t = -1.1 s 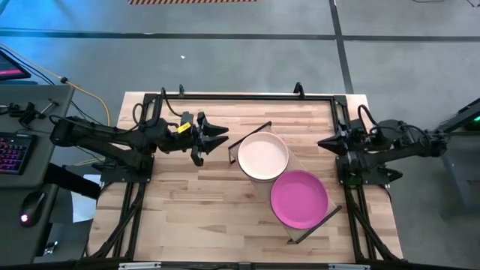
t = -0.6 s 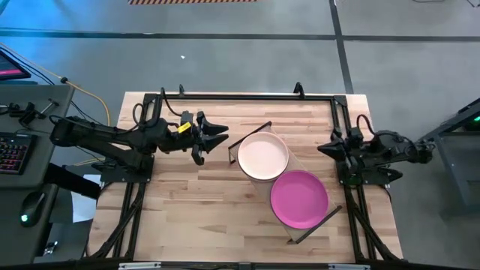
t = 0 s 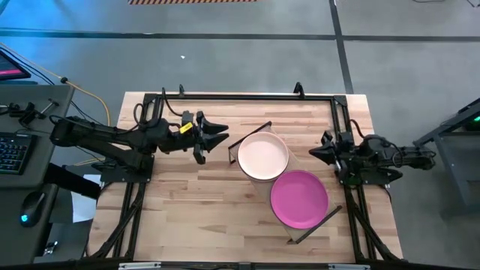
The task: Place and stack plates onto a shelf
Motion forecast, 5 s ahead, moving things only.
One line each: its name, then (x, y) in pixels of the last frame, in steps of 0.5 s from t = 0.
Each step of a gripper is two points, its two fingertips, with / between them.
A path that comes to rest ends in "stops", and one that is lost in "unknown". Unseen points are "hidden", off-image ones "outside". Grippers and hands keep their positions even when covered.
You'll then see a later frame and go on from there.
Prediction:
robot's left gripper: (229, 128)/(229, 134) (229, 128)/(229, 135) (229, 129)/(230, 136) (229, 129)/(230, 136) (217, 136)/(217, 136) (199, 147)/(199, 147) (191, 148)/(191, 148) (193, 152)/(193, 152) (197, 157)/(197, 157) stops
robot's right gripper: (310, 152)/(310, 152) (306, 154)/(306, 154) (302, 162)/(302, 162) stops

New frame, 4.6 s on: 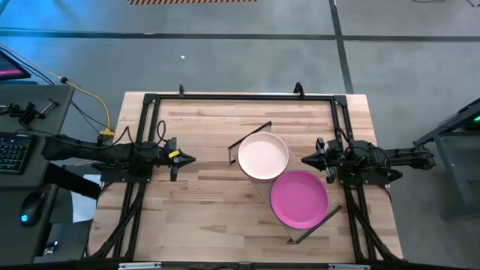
robot's left gripper: (195, 160)/(195, 160) (195, 158)/(195, 158) (188, 148)/(188, 148) stops

